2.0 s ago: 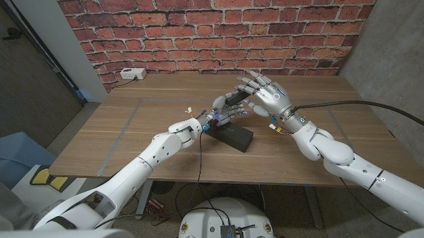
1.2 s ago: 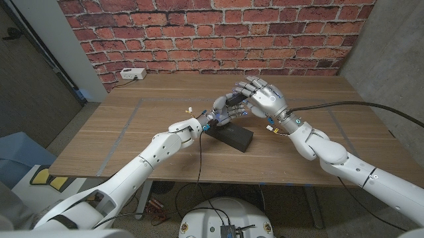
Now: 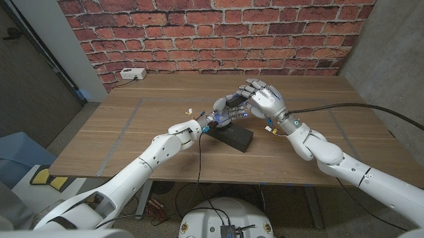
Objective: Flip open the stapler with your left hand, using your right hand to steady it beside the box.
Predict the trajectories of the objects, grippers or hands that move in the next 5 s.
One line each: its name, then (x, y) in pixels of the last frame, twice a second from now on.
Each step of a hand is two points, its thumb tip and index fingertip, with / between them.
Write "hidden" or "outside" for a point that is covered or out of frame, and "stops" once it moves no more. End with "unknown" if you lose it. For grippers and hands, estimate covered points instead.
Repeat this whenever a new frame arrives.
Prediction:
left robot hand: (235, 95)/(242, 104) (235, 96)/(242, 104) (237, 96)/(244, 104) (238, 95)/(245, 104) (238, 95)/(246, 104) (239, 95)/(247, 103) (240, 94)/(248, 103) (240, 94)/(248, 103) (240, 94)/(248, 102) (242, 97)/(250, 109) (244, 97)/(252, 110)
right robot hand: (246, 104)/(234, 95) (246, 104)/(235, 95) (247, 104)/(237, 95) (248, 104)/(238, 96) (247, 103)/(240, 95) (249, 102)/(242, 95) (250, 101)/(244, 94) (251, 100)/(246, 93) (252, 99)/(248, 93) (256, 95)/(249, 91) (253, 95)/(244, 90)

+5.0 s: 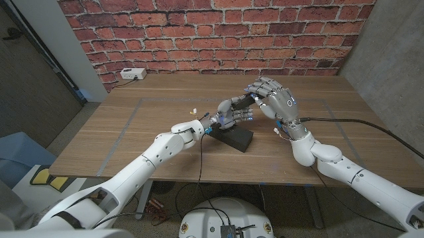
robot's right hand: (251, 90) (247, 94) (246, 95) (246, 95) (247, 95) (248, 96) (246, 97) (248, 96) (249, 96) (249, 94) (250, 92)

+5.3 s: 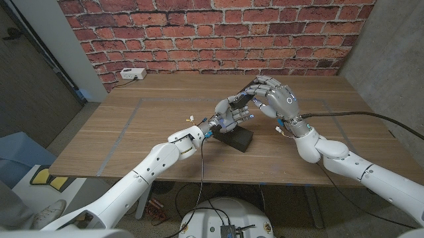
black stapler: (245, 94) (245, 95) (244, 95) (243, 95) (243, 95) (243, 96) (246, 99) (242, 92) (218, 88) (184, 91) (155, 94)
left robot hand: (238, 97)/(247, 107) (238, 97)/(247, 107) (237, 97)/(246, 108) (236, 96)/(245, 107) (235, 96)/(246, 105) (234, 98)/(248, 105) (234, 104)/(249, 110) (229, 98)/(245, 103) (207, 96)/(222, 99) (176, 99)/(191, 102) (148, 102)/(162, 104)
right robot hand: (254, 99)/(242, 93) (253, 99)/(243, 93) (252, 100)/(242, 93) (252, 100)/(242, 93) (251, 99)/(243, 93) (251, 98)/(245, 93) (254, 97)/(247, 92) (252, 93)/(248, 86) (260, 89)/(258, 78) (267, 83)/(267, 71) (267, 81)/(270, 69)

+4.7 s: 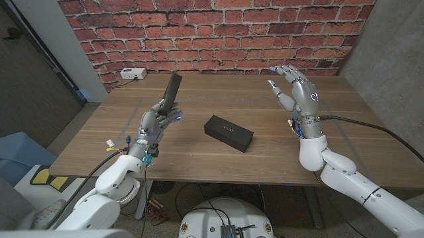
black stapler: (171, 93) (147, 94) (137, 95) (132, 94) (127, 93) (126, 102) (122, 111) (122, 119) (128, 126) (132, 127) (132, 128)
left robot hand: (164, 100)/(178, 104) (141, 102)/(152, 106) (132, 101)/(135, 106) (126, 99)/(122, 101) (120, 97)/(110, 95) (125, 102)/(109, 97) (123, 109)/(104, 102) (124, 118)/(106, 107) (127, 125)/(108, 111) (131, 122)/(113, 107) (139, 111)/(122, 99)
right robot hand: (269, 81)/(271, 69) (268, 81)/(271, 69) (272, 84)/(275, 73) (273, 86)/(277, 76) (274, 87)/(277, 77) (275, 87)/(278, 76) (274, 87)/(278, 76) (275, 87)/(280, 74) (277, 86)/(281, 72) (278, 84)/(282, 70) (278, 80)/(283, 66)

